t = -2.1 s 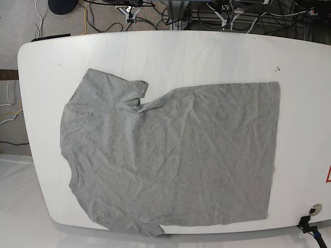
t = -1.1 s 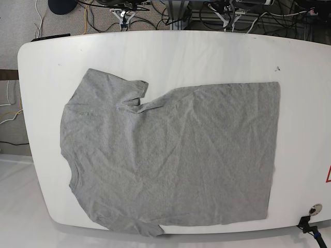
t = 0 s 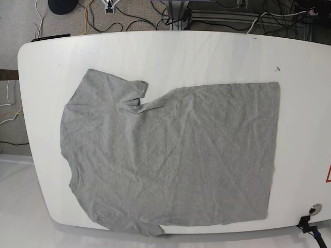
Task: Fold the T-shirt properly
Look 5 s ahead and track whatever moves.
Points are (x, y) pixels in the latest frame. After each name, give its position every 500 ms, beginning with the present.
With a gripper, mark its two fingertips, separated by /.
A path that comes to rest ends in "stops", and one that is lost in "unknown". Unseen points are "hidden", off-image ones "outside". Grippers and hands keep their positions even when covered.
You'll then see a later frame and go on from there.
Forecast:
robot's left gripper: outside outside outside (256, 26)/(256, 26) (290, 73)/(289, 73) (295, 98)/(289, 98) (299, 116)/(289, 116) (292, 113)/(282, 112) (295, 104)/(285, 104) (296, 115)/(287, 115) (297, 111)/(288, 112)
robot's right gripper: outside outside outside outside (92, 28)/(92, 28) (90, 51)/(90, 51) (82, 75)/(82, 75) (96, 70)/(95, 70) (97, 65)/(97, 65) (97, 64)/(97, 64) (107, 66)/(97, 66)

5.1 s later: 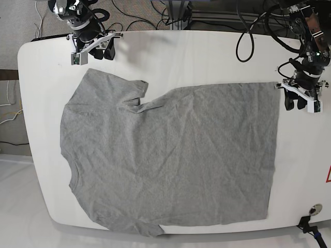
robot's left gripper: (298, 110)/(288, 111) (303, 107)/(293, 107) (302, 106)/(292, 107) (296, 95)/(287, 95) (300, 96)/(290, 96) (305, 97)/(286, 97) (302, 96)/(283, 96) (295, 91)/(277, 92) (283, 94)/(266, 96) (274, 95)/(258, 99) (263, 97)/(257, 97)
robot's right gripper: (110, 61)/(101, 61) (124, 58)/(114, 57) (129, 56)/(117, 56) (128, 66)/(115, 67) (110, 77)/(99, 75) (98, 72)/(83, 67) (100, 81)/(85, 77) (105, 84)/(91, 80) (105, 83)/(91, 79) (106, 83)/(91, 79) (102, 80)/(95, 78)

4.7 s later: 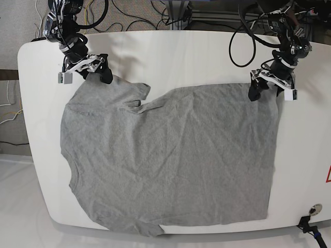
grey T-shirt: (167, 155) (167, 155) (169, 145) (172, 135) (171, 118) (173, 113) (175, 114) (177, 120) (179, 127) (180, 130) (180, 131)
robot's left gripper: (268, 97)/(253, 99) (260, 97)/(259, 97) (259, 92)/(259, 92) (264, 71)/(264, 71) (264, 46)/(264, 46) (266, 62)/(266, 62) (267, 81)/(267, 81) (272, 105)/(271, 105) (274, 112)/(273, 112) (278, 119)/(278, 119) (283, 121)/(278, 121)
robot's right gripper: (106, 83)/(91, 79) (100, 78)/(98, 77) (99, 74)/(98, 74) (97, 57)/(96, 57) (99, 30)/(98, 30) (101, 40)/(100, 40) (99, 69)/(99, 69) (99, 100)/(99, 100) (93, 118)/(93, 118) (90, 128)/(90, 128) (98, 126)/(92, 126)

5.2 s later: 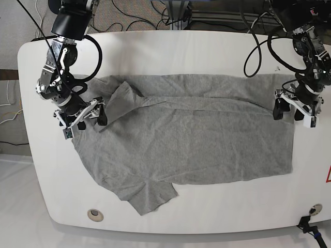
grey T-shirt: (180, 131) (180, 131) (180, 131) (180, 131) (180, 131) (180, 131) (180, 131) (180, 119) (180, 106) (180, 102) (180, 101)
robot's left gripper: (294, 122)/(275, 121) (302, 114)/(278, 109) (294, 103)/(270, 99) (300, 93)/(278, 91) (299, 83)/(279, 84) (293, 86)/(285, 87) (290, 88)/(289, 88) (287, 74)/(286, 74) (289, 59)/(288, 59) (291, 57)/(290, 57) (298, 61)/(285, 59)
robot's right gripper: (102, 127)/(84, 130) (76, 107)/(53, 112) (79, 88)/(60, 89) (72, 89)/(69, 89) (72, 88)/(70, 88) (72, 88)/(70, 88) (71, 88)/(70, 88) (72, 74)/(71, 75) (76, 51)/(75, 51) (75, 49)/(74, 49) (75, 53)/(70, 54)

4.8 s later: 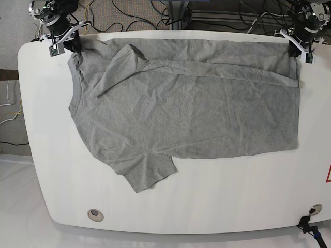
robot's left gripper: (291, 57)/(290, 57) (307, 72)/(293, 70) (309, 108)/(294, 106) (310, 129)/(297, 129) (306, 140)/(294, 141) (302, 145)/(290, 146) (309, 143)/(293, 146) (310, 143)/(294, 147) (306, 140)/(291, 146) (302, 140)/(287, 146) (294, 142)/(279, 148)
robot's right gripper: (75, 51)/(74, 52) (68, 59)/(59, 61) (77, 96)/(67, 98) (76, 125)/(67, 126) (91, 151)/(83, 152) (94, 161)/(83, 161) (100, 154)/(85, 153) (106, 153)/(92, 152) (99, 150)/(98, 150) (99, 149)/(98, 149) (98, 147)/(97, 147)

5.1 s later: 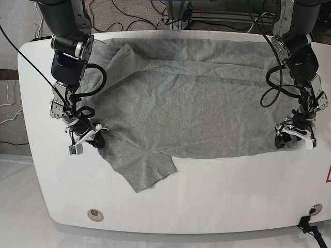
grey T-shirt: (180, 101) (180, 101) (180, 100) (178, 93) (174, 81) (170, 67) (168, 64) (173, 63) (173, 63) (173, 64) (173, 67)
robot's left gripper: (293, 142)/(279, 148) (287, 142)/(284, 143) (291, 149)/(291, 149) (291, 128)/(291, 128) (289, 108)/(289, 108) (304, 92)/(304, 92) (308, 84)/(308, 84) (323, 85)/(308, 83) (312, 98)/(295, 95) (281, 88)/(281, 88) (277, 87)/(277, 87)
robot's right gripper: (98, 147)/(97, 147) (98, 147)/(97, 147) (91, 155)/(90, 155) (76, 147)/(75, 147) (72, 114)/(71, 115) (52, 90)/(51, 91) (66, 63)/(65, 64) (68, 58)/(53, 64) (77, 81)/(63, 86) (86, 66)/(86, 66) (89, 70)/(89, 70)

